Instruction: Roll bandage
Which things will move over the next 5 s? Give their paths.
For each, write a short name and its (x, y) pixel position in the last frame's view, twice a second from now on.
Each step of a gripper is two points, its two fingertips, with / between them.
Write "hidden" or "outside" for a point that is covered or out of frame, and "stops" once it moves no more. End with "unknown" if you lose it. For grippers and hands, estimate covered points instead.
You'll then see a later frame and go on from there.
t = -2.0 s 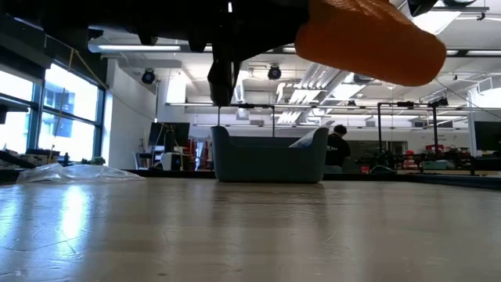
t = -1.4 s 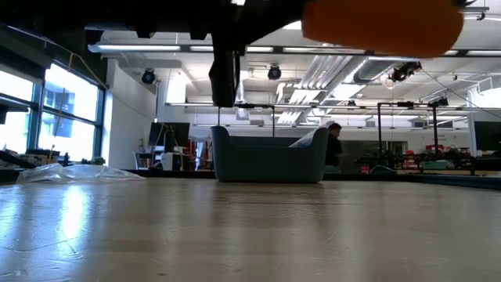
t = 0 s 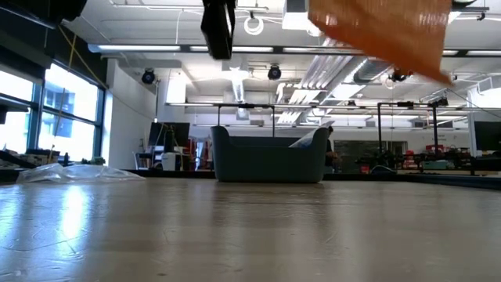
orange bandage roll: (384, 17) (407, 2) hidden hidden hidden hidden (413, 2) hidden hidden (319, 70) (318, 87)
robot's left gripper: outside outside outside outside outside outside outside outside outside (278, 64)/(277, 66) (275, 73)/(273, 76)
robot's right gripper: outside outside outside outside outside outside outside outside outside outside/(320, 4) (352, 32)/(310, 75)

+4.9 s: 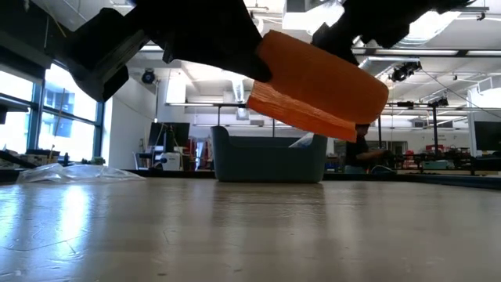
orange bandage roll: (319, 85) (317, 97) (334, 62) (325, 78) (332, 147) (343, 175) (337, 178) stops
clear plastic zipper bag: (78, 174) (78, 174) (78, 174) (78, 174) (78, 174) (78, 174) (78, 174) (104, 177) (169, 184) (182, 185) (183, 188)
robot's left gripper: (275, 73)/(274, 75) (272, 73)/(270, 76) (281, 59)/(279, 62) (272, 66)/(267, 77) (177, 113)/(175, 123) (113, 127)/(112, 136) (98, 116)/(103, 121) (111, 184)/(116, 186) (130, 147)/(129, 147) (174, 159)/(178, 158) (214, 213)/(215, 219)
robot's right gripper: (335, 33)/(303, 67) (347, 80)/(300, 123) (385, 43)/(318, 102) (341, 115)/(317, 132) (340, 181)/(331, 175) (371, 161)/(355, 158) (369, 43)/(352, 63) (371, 24)/(350, 47) (360, 32)/(343, 53) (346, 49)/(331, 69) (338, 76)/(325, 89)

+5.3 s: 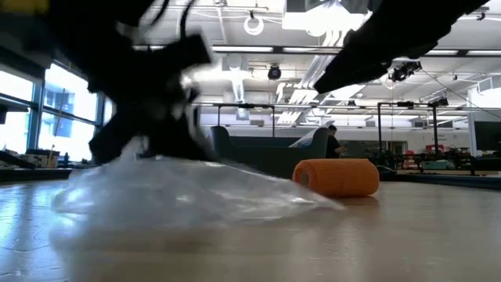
clear plastic zipper bag: (184, 192) (247, 106) (250, 106) (253, 104) (252, 100) (250, 98) (282, 82) (287, 89) (255, 124) (280, 125) (290, 125)
robot's left gripper: (220, 173)/(219, 175) (252, 11)/(252, 13) (213, 5)/(215, 4) (198, 18)/(205, 11) outside (216, 1)/outside (222, 12)/(222, 12) (229, 14)/(229, 13) (227, 36)/(227, 36) (245, 29)/(245, 29) (255, 8)/(255, 8)
robot's right gripper: (330, 75)/(319, 89) (281, 62)/(281, 78) (285, 76)/(285, 76) (286, 74)/(286, 74) (287, 74)/(287, 74) (287, 73)/(287, 73) (291, 51)/(290, 53) outside/(277, 6) (365, 21)/(356, 31) outside outside

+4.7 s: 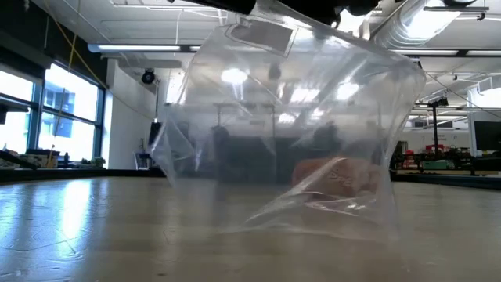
clear plastic zipper bag: (290, 125) (290, 125) (307, 111) (299, 97) (298, 89) (313, 84) (313, 80) (265, 90) (270, 81) (265, 81) (264, 68)
robot's left gripper: (254, 9)/(254, 9) (256, 7)/(256, 7) outside outside outside outside outside outside outside stops
robot's right gripper: outside/(264, 2) outside outside outside (307, 20)/(307, 20) outside outside outside (403, 32)/(397, 35) outside outside

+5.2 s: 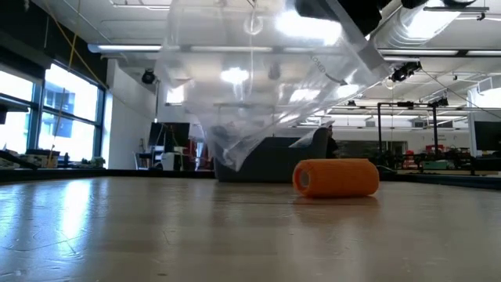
clear plastic zipper bag: (265, 60) (294, 83) (272, 88) (261, 90) (269, 88) (292, 84) (305, 92) (295, 117) (293, 131) (301, 129) (309, 127)
robot's left gripper: outside outside outside outside outside outside outside outside (356, 11)/outside (341, 55)/(346, 45) (331, 44)/(332, 44)
robot's right gripper: outside/(301, 7) outside outside outside/(292, 6) (449, 34)/(417, 52) (406, 73)/(393, 78) (423, 49)/(422, 50) (404, 91)/(404, 91) (406, 84)/(406, 84) (400, 55)/(400, 55) (428, 20)/(428, 20)

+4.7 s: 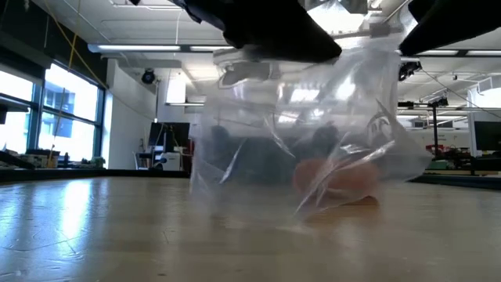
clear plastic zipper bag: (304, 128) (312, 126) (316, 127) (343, 125) (344, 125) (344, 125) (346, 125) (359, 124) (372, 124) stops
robot's left gripper: (337, 57)/(339, 54) (333, 36)/(333, 36) (333, 37)/(333, 37) (333, 36)/(333, 36) (332, 40)/(332, 40) (332, 40)/(332, 40) (330, 40)/(330, 40) (329, 38)/(329, 38) (327, 36)/(327, 36) (325, 40)/(325, 40) (325, 41)/(325, 41)
robot's right gripper: (405, 50)/(405, 50) outside/(407, 3) (362, 23)/(358, 27) outside/(337, 6) outside (344, 26)/(344, 27) outside (356, 8)/(348, 22) outside/(320, 8) outside (341, 2)/(340, 3)

